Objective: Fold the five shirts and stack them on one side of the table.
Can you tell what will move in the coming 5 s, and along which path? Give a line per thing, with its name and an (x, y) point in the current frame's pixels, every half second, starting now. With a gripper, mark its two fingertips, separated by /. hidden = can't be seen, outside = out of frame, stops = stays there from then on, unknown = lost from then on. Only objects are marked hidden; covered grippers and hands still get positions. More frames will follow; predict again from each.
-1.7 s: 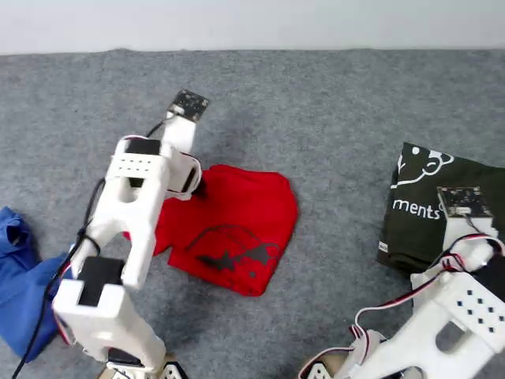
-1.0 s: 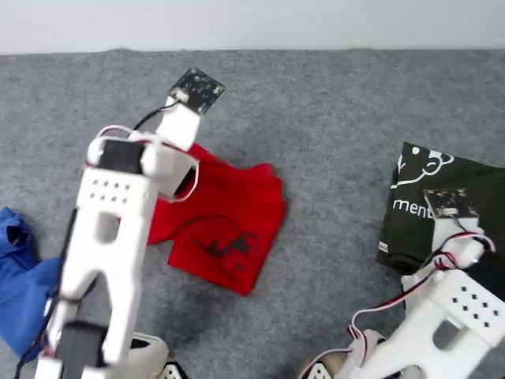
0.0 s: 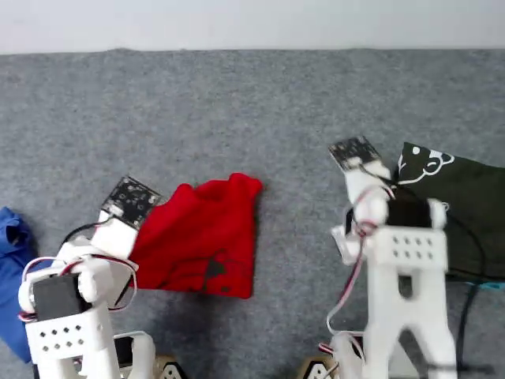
red T-shirt: (193, 242) (190, 242) (190, 242) (191, 238) (203, 209) (229, 168) (237, 192) (238, 193) (238, 196) (237, 198) (236, 200)
left gripper: (125, 283)/(120, 287) (120, 263)/(112, 273) (119, 258)/(110, 269) (115, 253)/(105, 263) (108, 244)/(98, 254) (105, 239)/(95, 249) stops
right gripper: (359, 241)/(374, 232) (274, 212)/(291, 202) (247, 215)/(259, 208) (238, 207)/(244, 203) (230, 161)/(236, 156) (226, 122)/(233, 117) (245, 174)/(254, 167) (250, 187)/(265, 177) (239, 197)/(252, 189) (241, 183)/(253, 176) (242, 179)/(255, 171)

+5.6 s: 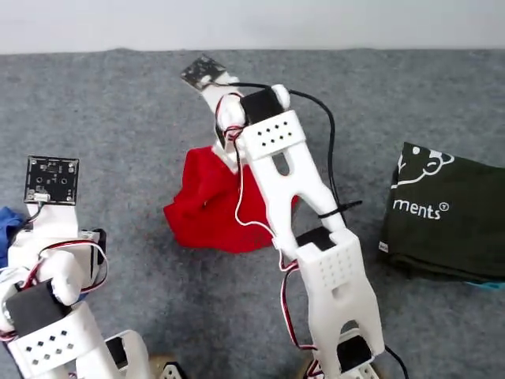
red T-shirt: (233, 201) (233, 203) (240, 197) (243, 197) (245, 197) (248, 197) (249, 187) (251, 180) (246, 180) (259, 190) (268, 202)
left gripper: (105, 237)/(95, 247) (108, 242)/(98, 252) (108, 242)/(98, 252) (110, 245)/(100, 255) (112, 248)/(102, 257) (114, 251)/(103, 260) (114, 251)/(103, 260) (112, 246)/(101, 255) (109, 239)/(99, 249) (131, 230)/(120, 236) (177, 219)/(168, 214)
right gripper: (237, 166)/(249, 159) (236, 186)/(247, 179) (256, 162)/(264, 157) (254, 171)/(262, 166) (251, 180)/(260, 174) (249, 189)/(257, 183) (258, 166)/(265, 162) (263, 141)/(270, 136) (247, 105)/(254, 100) (264, 112)/(271, 106) (318, 156)/(325, 152)

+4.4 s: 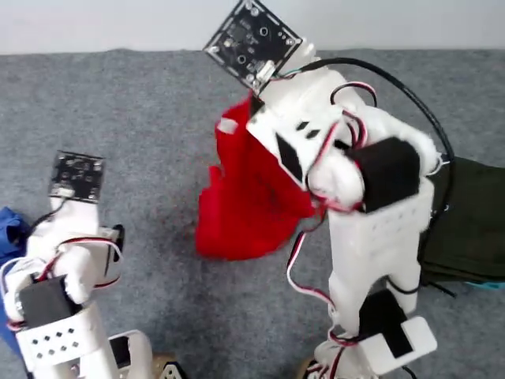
red T-shirt: (257, 187) (266, 200) (272, 203) (273, 202) (265, 191) (252, 173) (233, 169) (208, 198) (198, 220) (195, 229) (194, 230)
left gripper: (122, 232)/(110, 241) (168, 221)/(158, 218) (204, 211)/(194, 199) (219, 214)/(208, 200) (192, 183)/(183, 173) (144, 124)/(137, 121) (90, 90)/(84, 92) (69, 136)/(64, 138) (80, 174)/(74, 176) (92, 196)/(87, 198) (95, 203)/(89, 205)
right gripper: (253, 103)/(260, 97) (307, 147)/(314, 143) (338, 163)/(344, 159) (345, 161)/(351, 157) (347, 161)/(354, 157) (352, 160)/(358, 156) (344, 164)/(350, 160) (337, 204)/(343, 201) (323, 236)/(329, 232) (305, 250)/(316, 243) (294, 252)/(309, 242)

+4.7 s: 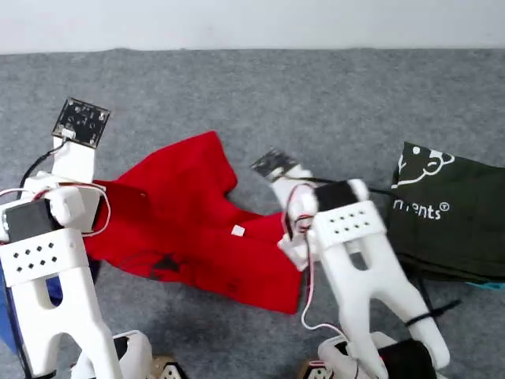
red T-shirt: (194, 231) (194, 230) (193, 229) (195, 231) (195, 232) (195, 223) (197, 192) (191, 184) (191, 186) (193, 210) (204, 250)
left gripper: (95, 203)/(89, 205) (95, 203)/(89, 205) (95, 203)/(89, 205) (99, 208)/(94, 210) (100, 209)/(95, 212) (93, 200)/(87, 202) (56, 160)/(50, 163) (18, 148)/(14, 154) (2, 156)/(0, 163) (3, 197)/(0, 203) (6, 212)/(1, 218)
right gripper: (301, 253)/(315, 244) (290, 250)/(306, 241) (280, 248)/(297, 237) (277, 252)/(295, 242) (282, 267)/(291, 259) (277, 238)/(283, 234) (302, 169)/(310, 162) (371, 123)/(384, 106) (420, 122)/(438, 103) (429, 181)/(451, 155) (434, 216)/(459, 190)

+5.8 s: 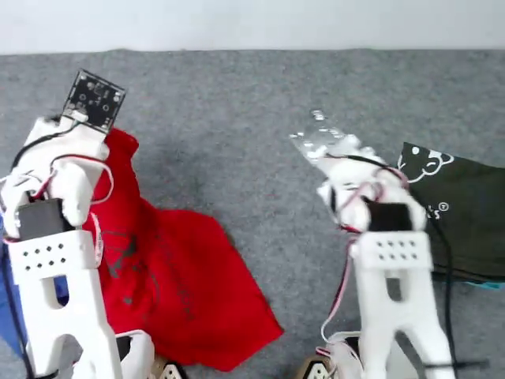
red T-shirt: (166, 272) (160, 275) (154, 278) (151, 279) (151, 279) (151, 278) (151, 279) (151, 279) (152, 278) (155, 276) (159, 272)
left gripper: (82, 133)/(76, 136) (57, 169)/(51, 171) (33, 205)/(26, 207) (23, 219)/(17, 221) (24, 220)/(18, 222) (25, 220)/(19, 223) (25, 220)/(19, 223) (25, 220)/(19, 223) (25, 220)/(19, 223) (28, 220)/(21, 222) (39, 217)/(33, 220)
right gripper: (335, 189)/(368, 171) (278, 222)/(303, 205) (221, 254)/(238, 240) (182, 262)/(193, 251) (176, 237)/(186, 227) (177, 231)/(187, 220) (170, 231)/(181, 220) (169, 238)/(177, 231) (180, 233)/(186, 228) (200, 217)/(205, 213) (225, 203)/(231, 198)

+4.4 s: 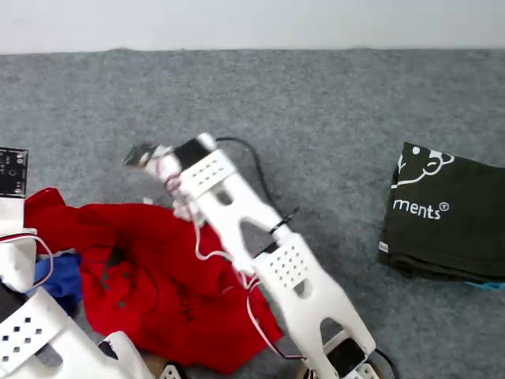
red T-shirt: (154, 277) (158, 273) (160, 270) (161, 269) (162, 268) (173, 231) (187, 185) (199, 169) (206, 198) (214, 226) (216, 224)
left gripper: (25, 220)/(19, 223) (37, 218)/(31, 220) (45, 216)/(38, 219) (45, 216)/(39, 218) (46, 216)/(40, 218) (32, 184)/(27, 189) (13, 144)/(10, 152) (21, 121)/(18, 128) (66, 123)/(62, 123) (112, 125)/(106, 118) (132, 106)/(125, 96)
right gripper: (195, 220)/(200, 216) (220, 206)/(226, 201) (234, 196)/(240, 191) (231, 191)/(237, 186) (229, 186)/(234, 182) (293, 164)/(302, 155) (374, 137)/(387, 123) (411, 127)/(427, 111) (384, 144)/(397, 131) (357, 160)/(367, 150) (335, 142)/(344, 132)

